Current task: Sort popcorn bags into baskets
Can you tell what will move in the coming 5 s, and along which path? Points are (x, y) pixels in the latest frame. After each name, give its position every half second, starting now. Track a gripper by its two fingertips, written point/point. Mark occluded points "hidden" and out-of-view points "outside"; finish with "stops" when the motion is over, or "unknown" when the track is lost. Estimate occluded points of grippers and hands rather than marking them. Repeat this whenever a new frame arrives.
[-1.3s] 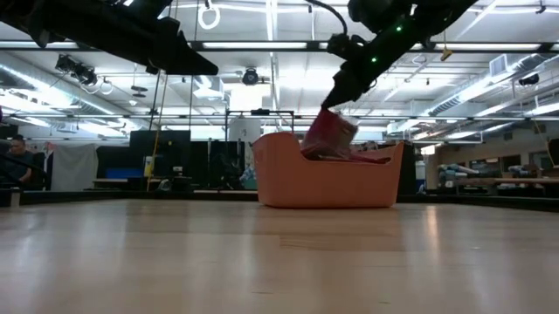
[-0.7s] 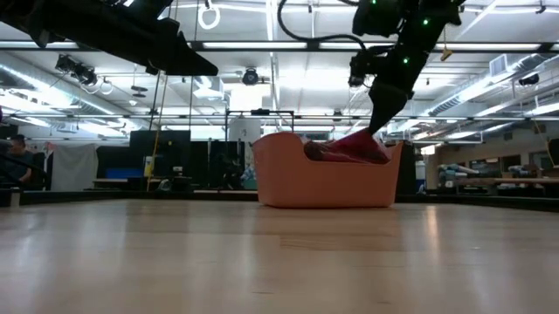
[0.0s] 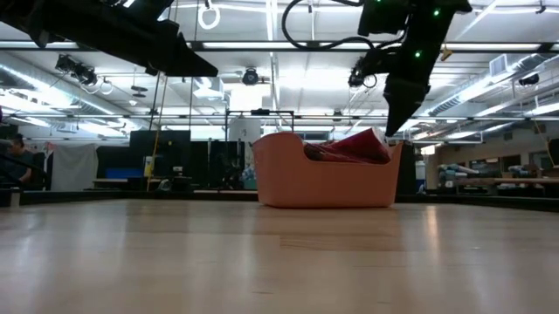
robot's left gripper: (218, 72)/(219, 72) (221, 73)/(221, 73) (205, 62)/(205, 62) (161, 55)/(161, 55) (138, 47)/(138, 46) (139, 52)/(139, 52) stops
robot's right gripper: (387, 136)/(390, 131) (416, 116)/(420, 116) (420, 96)/(422, 109) (424, 80)/(425, 94) (428, 77)/(426, 94) (429, 78)/(428, 98) (434, 73)/(429, 93) stops

